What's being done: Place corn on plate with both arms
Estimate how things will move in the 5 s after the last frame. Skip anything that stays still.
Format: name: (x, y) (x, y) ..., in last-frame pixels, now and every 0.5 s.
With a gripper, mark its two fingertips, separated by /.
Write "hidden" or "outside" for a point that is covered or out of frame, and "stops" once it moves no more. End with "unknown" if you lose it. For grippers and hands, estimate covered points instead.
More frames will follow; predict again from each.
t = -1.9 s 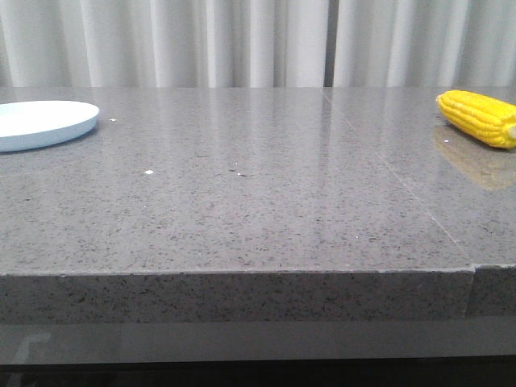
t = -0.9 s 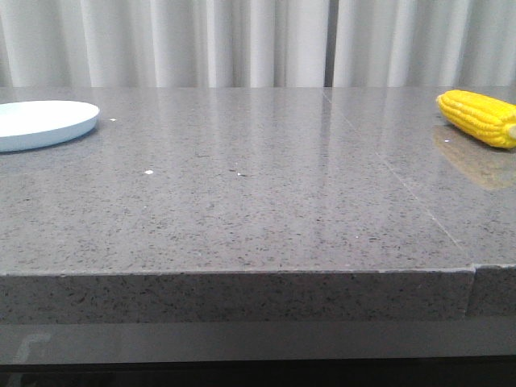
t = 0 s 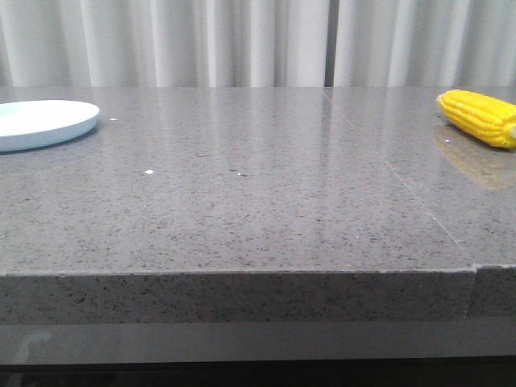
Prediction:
light blue plate: (23, 126) (23, 126) (23, 126) (23, 126) (23, 126) (23, 126) (23, 126) (48, 100) (125, 86) (232, 108) (246, 142)
robot's left gripper: outside outside outside outside outside outside outside outside (59, 30)/(60, 29) (168, 78)/(169, 78) (171, 105)/(184, 101)

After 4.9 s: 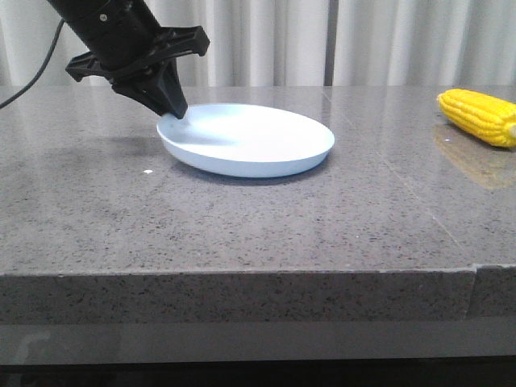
yellow corn cob: (481, 119) (481, 119) (481, 119) (481, 119) (481, 119) (481, 119) (481, 119) (481, 119) (482, 119) (475, 80) (370, 34)
robot's left gripper: (175, 104)/(180, 103) (149, 80)/(179, 76) outside outside outside stops
robot's right gripper: outside outside outside outside outside outside outside (467, 71)/outside (452, 121)/(506, 118) (464, 102)/(500, 99) (354, 19)/(391, 19)

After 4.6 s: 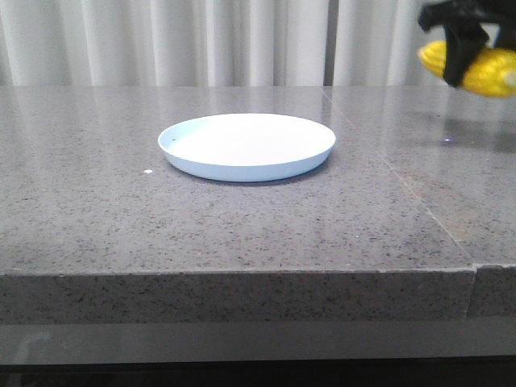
yellow corn cob: (473, 69) (340, 24) (275, 84) (255, 124) (253, 129) stops
robot's right gripper: (452, 78)/(489, 74) (315, 15)/(352, 17) (248, 86)/(284, 88) (231, 123)/(283, 122) outside outside outside outside outside stops

